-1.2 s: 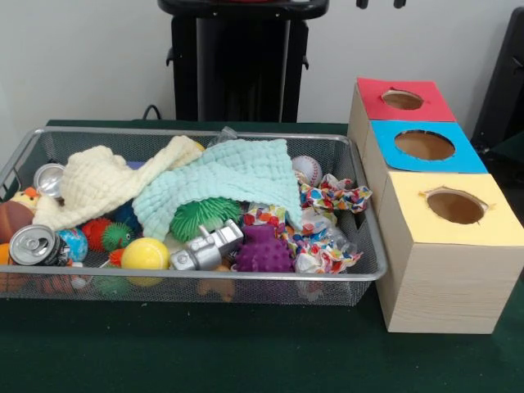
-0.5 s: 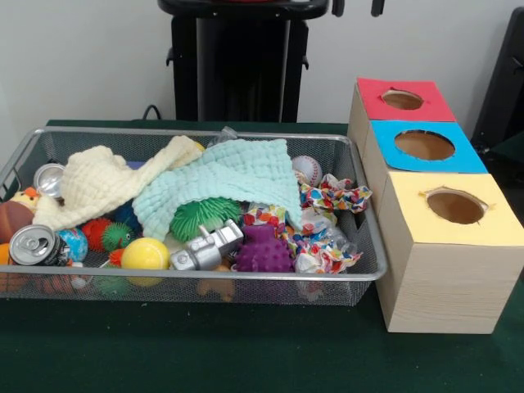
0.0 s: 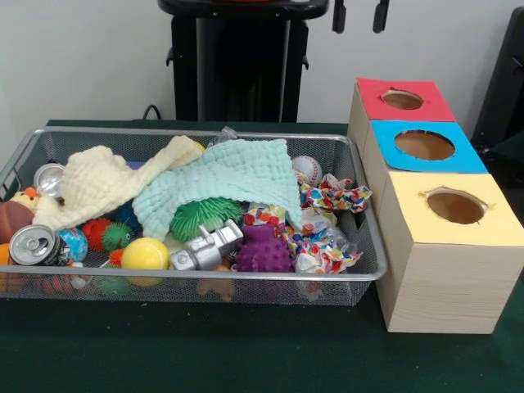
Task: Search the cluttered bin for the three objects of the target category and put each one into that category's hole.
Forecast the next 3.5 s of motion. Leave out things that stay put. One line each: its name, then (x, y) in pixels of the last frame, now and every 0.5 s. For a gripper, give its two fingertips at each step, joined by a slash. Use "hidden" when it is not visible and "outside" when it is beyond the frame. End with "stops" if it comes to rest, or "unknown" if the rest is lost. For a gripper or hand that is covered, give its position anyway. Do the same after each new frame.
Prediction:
robot gripper: (338, 32)/(378, 32) (357, 59)/(401, 57) (335, 65)/(383, 63) (276, 75)/(323, 73) (242, 84)/(283, 83) (231, 80)/(266, 74) (223, 53)/(251, 44) (223, 24)/(242, 16)

